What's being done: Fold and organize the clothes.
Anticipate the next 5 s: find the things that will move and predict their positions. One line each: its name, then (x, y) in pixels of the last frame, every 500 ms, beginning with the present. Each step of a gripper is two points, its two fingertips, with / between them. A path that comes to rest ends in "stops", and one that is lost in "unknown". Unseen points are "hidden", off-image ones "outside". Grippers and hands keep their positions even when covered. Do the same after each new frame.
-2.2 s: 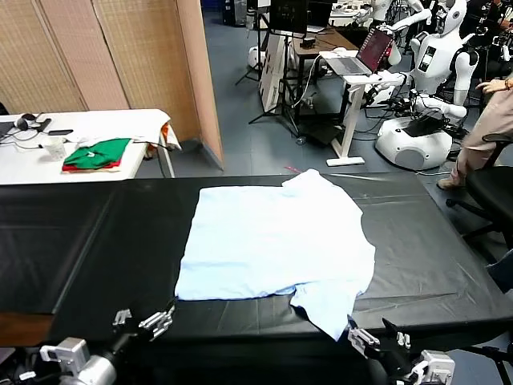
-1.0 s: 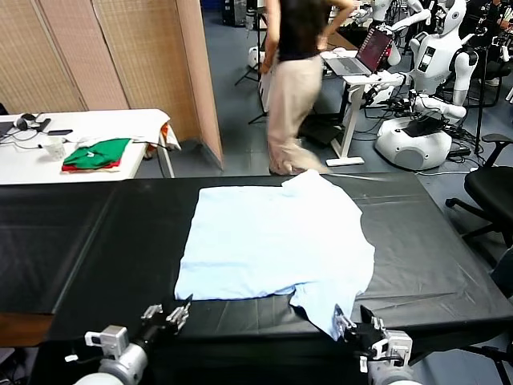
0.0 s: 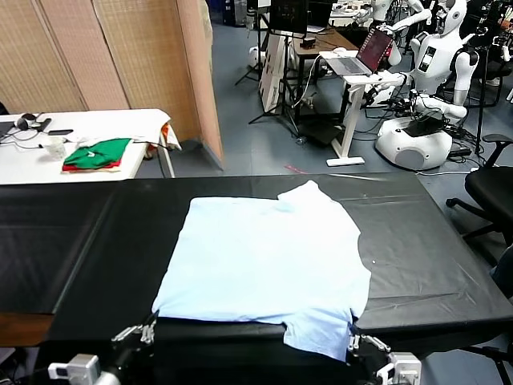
light blue t-shirt: (269, 261) (268, 252) (269, 241) (270, 237) (270, 237) (270, 237) (270, 237) (268, 240) (254, 255) (249, 263) (248, 264)
robot's left gripper: (156, 302)/(160, 302) (163, 255)/(166, 255) (173, 243)/(176, 243) (172, 241)/(188, 243) (161, 263)/(191, 265) (163, 266)/(191, 268) (172, 268)/(175, 269) (145, 280)/(148, 281) (128, 300)/(139, 301) (114, 275)/(149, 272) (140, 226)/(169, 225)
robot's right gripper: (347, 292)/(344, 292) (343, 250)/(340, 250) (340, 235)/(337, 235) (349, 245)/(320, 249) (374, 263)/(342, 266) (363, 267)/(352, 268) (356, 274)/(353, 274) (355, 287)/(352, 287) (353, 297)/(337, 299) (360, 253)/(327, 257) (341, 213)/(312, 217)

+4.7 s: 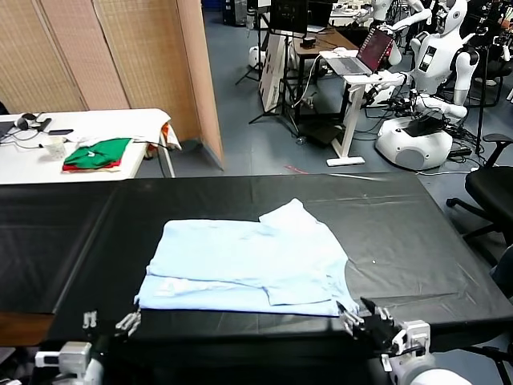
light blue t-shirt: (248, 264) (248, 264) (248, 264) (248, 264) (248, 264) (248, 264) (248, 267) (248, 270) (248, 273) stops
robot's left gripper: (130, 252)/(162, 249) (150, 226)/(177, 225) (153, 217)/(179, 217) (165, 225)/(179, 225) (170, 220)/(172, 220) (163, 220)/(165, 220) (155, 232)/(157, 232) (157, 263)/(159, 264) (145, 257)/(164, 260) (141, 246)/(171, 246) (142, 254)/(170, 254)
robot's right gripper: (354, 231)/(322, 235) (335, 206)/(308, 210) (325, 203)/(299, 207) (319, 210)/(298, 213) (306, 207)/(304, 207) (312, 193)/(310, 193) (323, 215)/(320, 216) (323, 257)/(321, 257) (330, 257)/(309, 263) (355, 231)/(325, 232) (338, 233)/(321, 233)

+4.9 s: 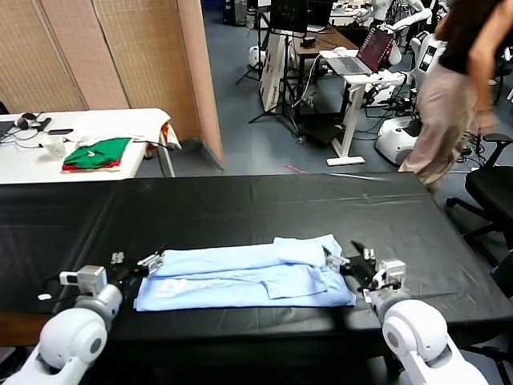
light blue t-shirt: (247, 275) (247, 275) (248, 274) (250, 273) (250, 273) (240, 271) (223, 269) (211, 268) (219, 269) (227, 270) (232, 270)
robot's left gripper: (140, 254)/(169, 254) (160, 254)/(166, 254) (164, 240)/(167, 240) (137, 242)/(168, 245) (135, 264)/(165, 266) (153, 269)/(169, 269) (145, 261)/(149, 261) (107, 244)/(111, 245) (201, 247)/(204, 247) (242, 252)/(245, 253) (248, 256)/(264, 257)
robot's right gripper: (343, 232)/(320, 232) (328, 235)/(326, 235) (332, 232)/(321, 232) (350, 227)/(320, 229) (356, 232)/(325, 234) (351, 231)/(320, 232) (352, 229)/(320, 231) (355, 232)/(323, 233) (382, 255)/(347, 253) (383, 259)/(348, 257) (373, 259)/(338, 258)

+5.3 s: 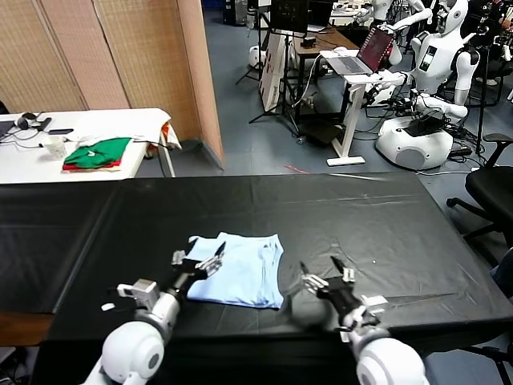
light blue t-shirt: (232, 270) (233, 270) (235, 269) (235, 269) (230, 269) (186, 265) (142, 257) (168, 256) (194, 260) (216, 267) (224, 264)
robot's left gripper: (231, 248)/(257, 249) (180, 241)/(209, 245) (163, 246)/(193, 248) (176, 258)/(202, 256) (187, 262)/(200, 260) (178, 257)/(180, 257) (90, 228)/(93, 229) (122, 227)/(126, 227) (219, 241)/(225, 241) (190, 232)/(219, 234) (165, 236)/(196, 237)
robot's right gripper: (353, 256)/(320, 258) (293, 247)/(263, 257) (299, 245)/(270, 255) (318, 232)/(287, 236) (324, 229)/(292, 233) (332, 230)/(300, 233) (332, 233)/(299, 235) (337, 237)/(304, 239) (329, 246)/(297, 248) (294, 254)/(265, 256) (271, 268)/(246, 268)

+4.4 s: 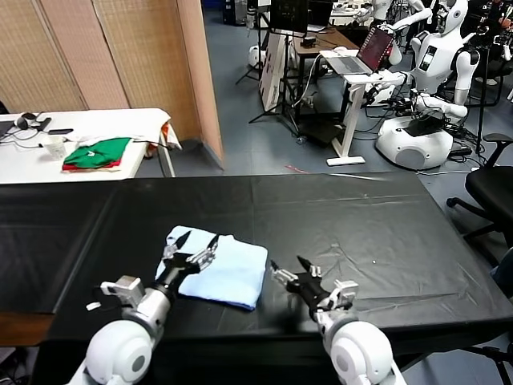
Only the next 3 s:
light blue t-shirt: (214, 267) (223, 265) (231, 262) (248, 261) stops
robot's left gripper: (197, 234)/(226, 236) (169, 235)/(199, 236) (155, 241)/(187, 242) (149, 245)/(181, 245) (148, 250)/(180, 250) (147, 272)/(181, 273) (139, 288)/(173, 290)
robot's right gripper: (301, 252)/(272, 254) (274, 268)/(246, 269) (268, 259)/(266, 259) (299, 245)/(296, 245) (336, 238)/(305, 239) (365, 259)/(326, 261) (398, 307)/(354, 303)

